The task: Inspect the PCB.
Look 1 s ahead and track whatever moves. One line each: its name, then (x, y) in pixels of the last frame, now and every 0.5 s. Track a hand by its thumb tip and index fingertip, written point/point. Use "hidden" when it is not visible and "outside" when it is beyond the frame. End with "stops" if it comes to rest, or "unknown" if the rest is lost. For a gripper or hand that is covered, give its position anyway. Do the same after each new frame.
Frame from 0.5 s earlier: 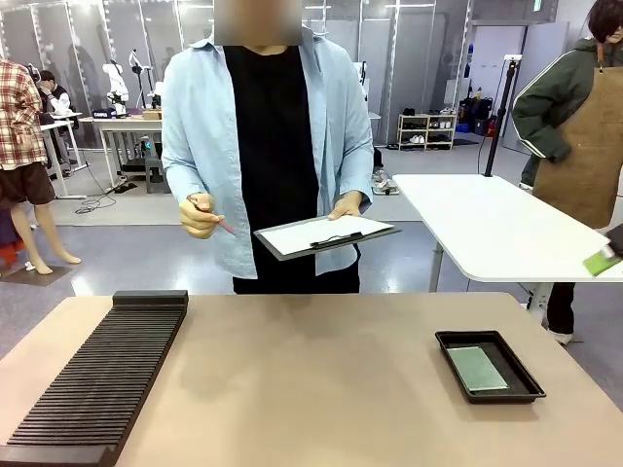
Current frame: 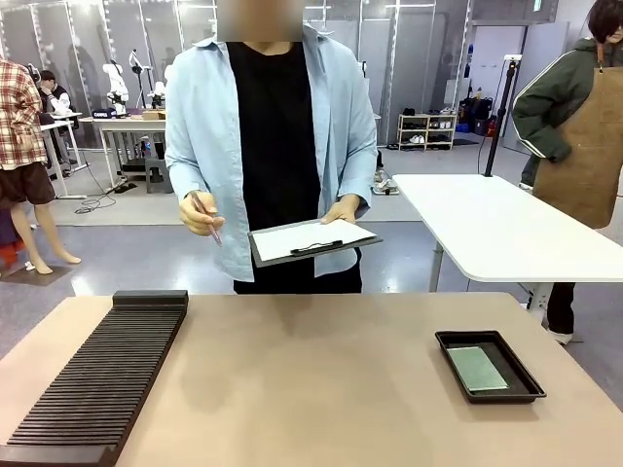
gray clipboard with paper: (312, 241) (290, 232) (300, 229)
pink pen: (206, 218) (253, 197) (283, 209)
hand on the left: (214, 210)/(223, 222) (259, 194)/(260, 204) (299, 219)/(290, 224)

